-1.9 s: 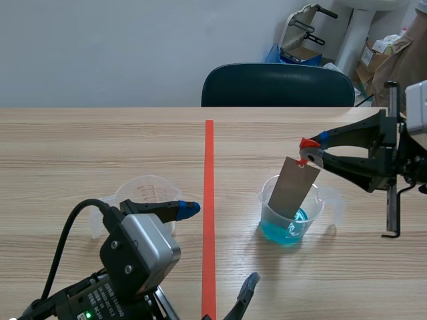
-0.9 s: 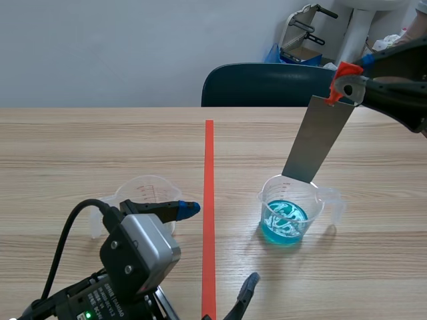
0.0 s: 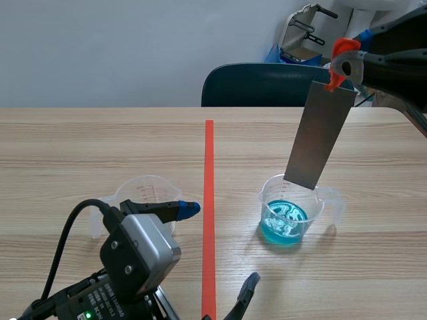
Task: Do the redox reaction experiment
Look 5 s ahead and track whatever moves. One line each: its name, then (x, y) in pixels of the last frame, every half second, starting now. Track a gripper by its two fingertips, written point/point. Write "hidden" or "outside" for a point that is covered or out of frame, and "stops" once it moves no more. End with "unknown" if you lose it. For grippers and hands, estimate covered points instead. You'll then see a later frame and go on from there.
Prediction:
robot's left gripper: (196, 212)/(249, 270) (196, 212)/(249, 270) (196, 212)/(249, 270) (196, 212)/(249, 270) (196, 212)/(249, 270) (196, 212)/(249, 270) (196, 212)/(249, 270) (196, 212)/(249, 270) (196, 212)/(249, 271) (217, 222)/(244, 249) (253, 199)/(253, 199)

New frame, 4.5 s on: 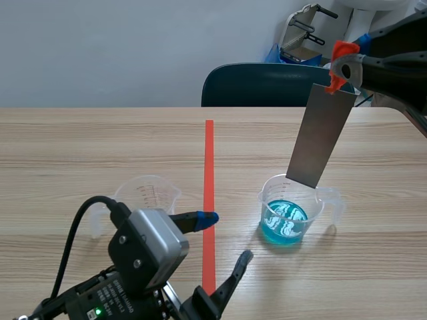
robot's left gripper: (217, 222)/(244, 249) (253, 199)/(253, 199) (273, 184)/(273, 184) (281, 180)/(281, 180) (278, 180)/(278, 180) (255, 205)/(255, 205) (236, 235)/(239, 238) (203, 212)/(260, 262) (199, 210)/(256, 257) stops

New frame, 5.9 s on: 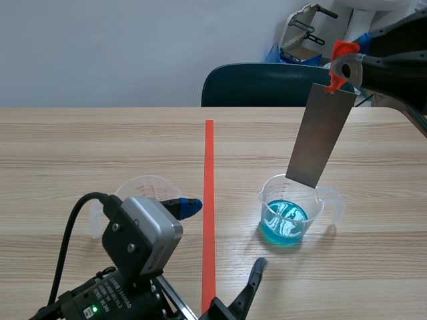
metal plate with red tab: (322, 133) (322, 133) (320, 131) (320, 131) (318, 139) (300, 169) (290, 194) (289, 198) stops
robot's right gripper: (343, 58)/(343, 56) (343, 58)/(343, 56) (343, 55)/(344, 54) (343, 55)/(344, 54) (338, 65)/(338, 64) (302, 117)/(302, 116) (289, 156)/(289, 154) (288, 162)/(289, 161) stops

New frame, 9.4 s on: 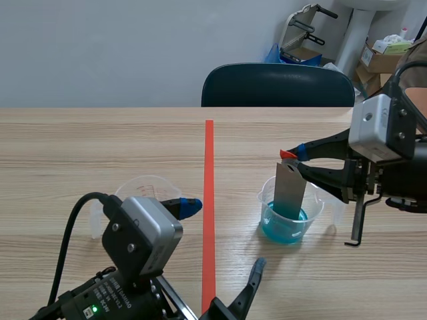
metal plate with red tab: (290, 198) (290, 198) (290, 198) (290, 198) (295, 201) (306, 188) (312, 169) (315, 154) (318, 141) stops
robot's right gripper: (289, 163)/(289, 162) (289, 163)/(289, 162) (289, 163)/(289, 162) (289, 163)/(289, 162) (298, 164)/(299, 163) (325, 139)/(325, 138) (332, 114)/(332, 113) (340, 88)/(340, 87) (343, 78)/(343, 76) stops

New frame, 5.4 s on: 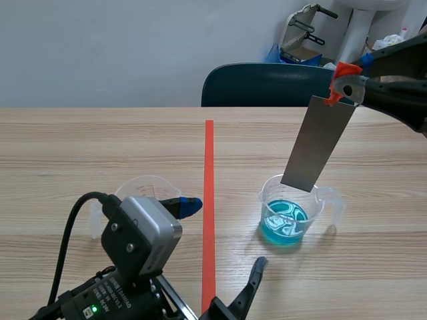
robot's left gripper: (199, 209)/(256, 256) (199, 209)/(256, 256) (199, 209)/(256, 256) (199, 209)/(256, 256) (199, 209)/(256, 256) (199, 209)/(256, 256) (225, 211)/(232, 216) (255, 193)/(255, 193) (268, 188)/(268, 188) (266, 191)/(266, 191) (201, 209)/(201, 209)

